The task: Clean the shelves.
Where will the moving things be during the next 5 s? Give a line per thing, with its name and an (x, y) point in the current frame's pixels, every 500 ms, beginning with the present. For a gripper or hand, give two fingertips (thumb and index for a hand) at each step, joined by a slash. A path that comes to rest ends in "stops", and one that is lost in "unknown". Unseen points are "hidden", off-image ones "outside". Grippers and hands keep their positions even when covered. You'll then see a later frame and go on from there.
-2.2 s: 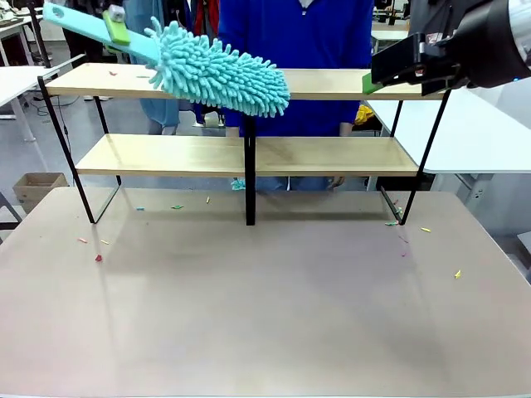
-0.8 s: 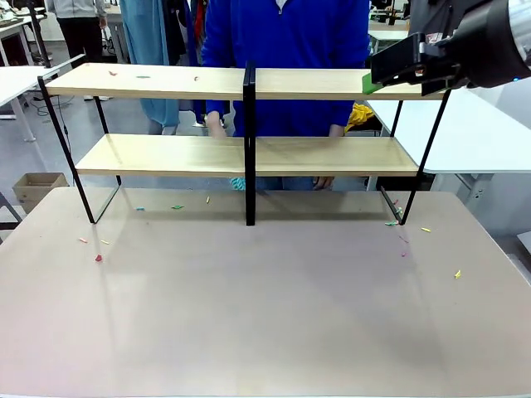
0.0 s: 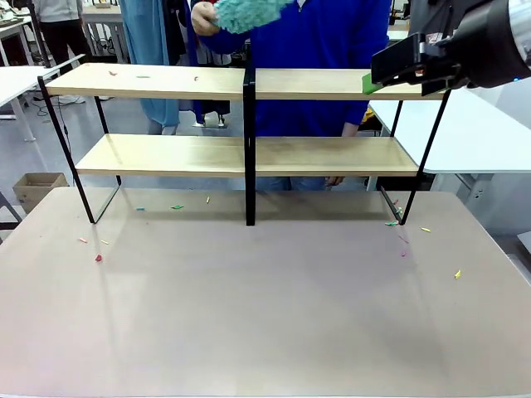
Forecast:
turquoise microfiber duster: hidden hidden hidden hidden hidden hidden hidden hidden hidden (21, 23) (39, 117)
turquoise microfiber duster: (244, 10) (217, 46) (174, 40) (119, 38) (83, 39) (107, 40) (146, 41) (185, 41) hidden hidden hidden
red paper scrap: (113, 74) (113, 74) (113, 74) (104, 74) (92, 78) (85, 129) (79, 191) (73, 253) (72, 265) (72, 265) hidden
pale green paper scrap: (144, 77) (144, 77) (144, 77) hidden hidden hidden hidden (73, 308) stops
bent red paper scrap: (196, 79) (196, 79) hidden hidden hidden hidden hidden (40, 293) stops
hand on the left: (213, 14)/(217, 27) (212, 13)/(202, 24) (176, 6)/(167, 12) outside (35, 7)/(29, 18) (66, 19)/(60, 30) (104, 35)/(98, 46) (142, 52)/(137, 61) (180, 101)/(174, 109) (217, 159)/(212, 166) (233, 168)/(228, 175)
hand on the right: (330, 175)/(325, 185) (332, 175)/(327, 186) (327, 177)/(323, 187) (322, 178)/(318, 188) (324, 176)/(320, 186) (324, 176)/(320, 186) (323, 176)/(320, 186) (323, 177)/(320, 187) (322, 179)/(321, 188) (321, 181)/(322, 190) (323, 176)/(322, 185)

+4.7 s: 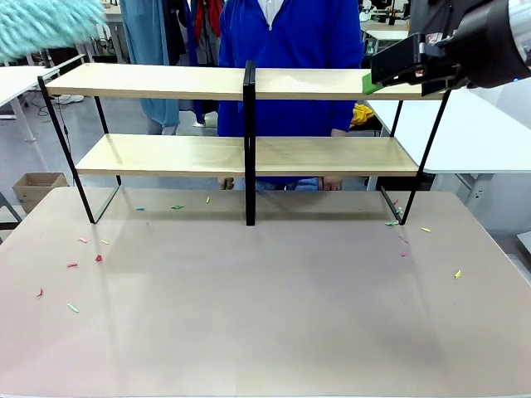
turquoise microfiber duster: (21, 23) (51, 180) (65, 243) (115, 244) (144, 242) (152, 238) (168, 240) (191, 235) (208, 230) (205, 227) (192, 223)
turquoise microfiber duster: hidden (234, 172) (252, 172) (267, 172) (263, 172) (254, 172) stops
left gripper: outside outside outside (88, 269)/(85, 264) (98, 271)/(94, 265) (109, 265)/(104, 260) (134, 272)/(129, 268) (171, 270)/(164, 267) (195, 267)/(188, 264) (195, 263)/(187, 262) (184, 258)/(175, 258)
hand on the left: (231, 182)/(227, 188) (233, 160)/(229, 166) (252, 151)/(248, 158) (265, 150)/(261, 157) (260, 149)/(255, 156) (246, 149)/(241, 156) stops
hand on the right: (321, 182)/(323, 191) (324, 172)/(322, 182) (339, 161)/(335, 172) (346, 156)/(343, 169) (342, 157)/(339, 169) (332, 159)/(329, 171) stops

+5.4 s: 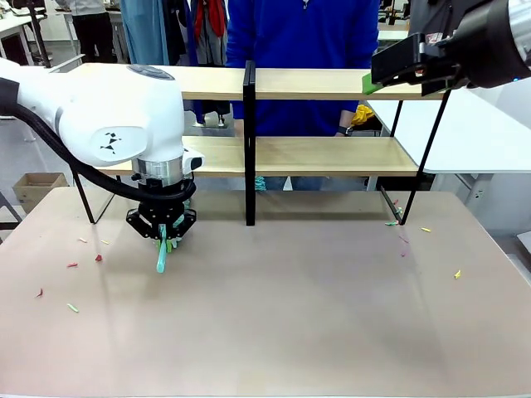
turquoise microfiber duster: (176, 218) (156, 218) (121, 218) (105, 213) (97, 210) (100, 211) (99, 213) (99, 215) (94, 212) (71, 188) (43, 164)
left gripper: (169, 251)/(159, 250) (151, 252)/(141, 251) (114, 251)/(105, 250) (97, 246)/(86, 244) (88, 242)/(77, 240) (86, 241)/(76, 240) (67, 243)/(59, 239) (47, 244)/(41, 238) (31, 245)/(27, 238) outside outside

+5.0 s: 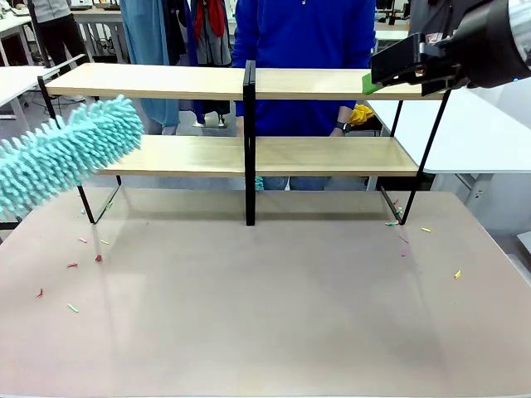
turquoise microfiber duster: (43, 164) (35, 144) (51, 176) (88, 231) (84, 239) (98, 226) (93, 223) (84, 219) (86, 207) (95, 206) (102, 210)
left gripper: outside outside outside (7, 256)/(3, 250) (27, 267)/(23, 261) (63, 255)/(57, 249) (65, 253)/(59, 248) (63, 250)/(55, 245) (74, 237)/(65, 235) (80, 235)/(72, 232) (75, 237)/(69, 232)

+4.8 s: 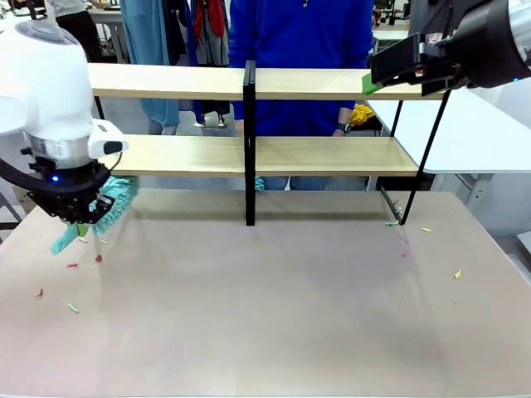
turquoise microfiber duster: (101, 208) (103, 212) (70, 160) (29, 93) hidden hidden hidden hidden (12, 70) (39, 110) (83, 176)
left gripper: (83, 235)/(76, 231) (64, 238)/(59, 233) outside outside outside outside outside outside outside outside outside
right gripper: (365, 85)/(421, 90) (365, 85)/(421, 90) (365, 85)/(421, 90) (365, 85)/(421, 90) (365, 85)/(421, 90) (365, 85)/(421, 90) (365, 85)/(421, 90) (364, 88)/(421, 93) (377, 96)/(424, 120) (396, 113)/(430, 154) (410, 134)/(436, 181)

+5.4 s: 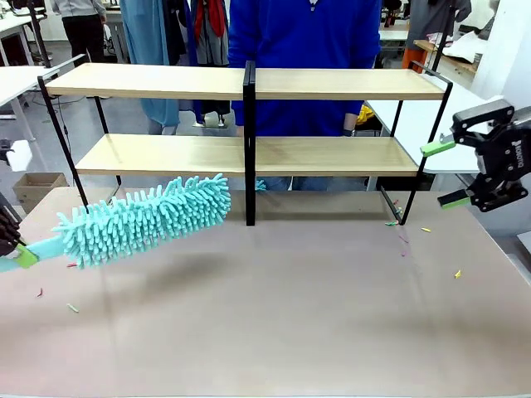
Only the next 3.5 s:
turquoise microfiber duster: (118, 228) (122, 263) (121, 290) (121, 294) stops
left gripper: (30, 265)/(30, 258) (31, 282)/(33, 268) (19, 259)/(24, 251) outside outside outside outside outside
hand on the right: (339, 161)/(336, 172) (339, 161)/(335, 172) (336, 160)/(333, 172) (332, 159)/(329, 170) (330, 158)/(327, 170) (329, 158)/(325, 170) (327, 158)/(324, 170) (323, 158)/(319, 169)

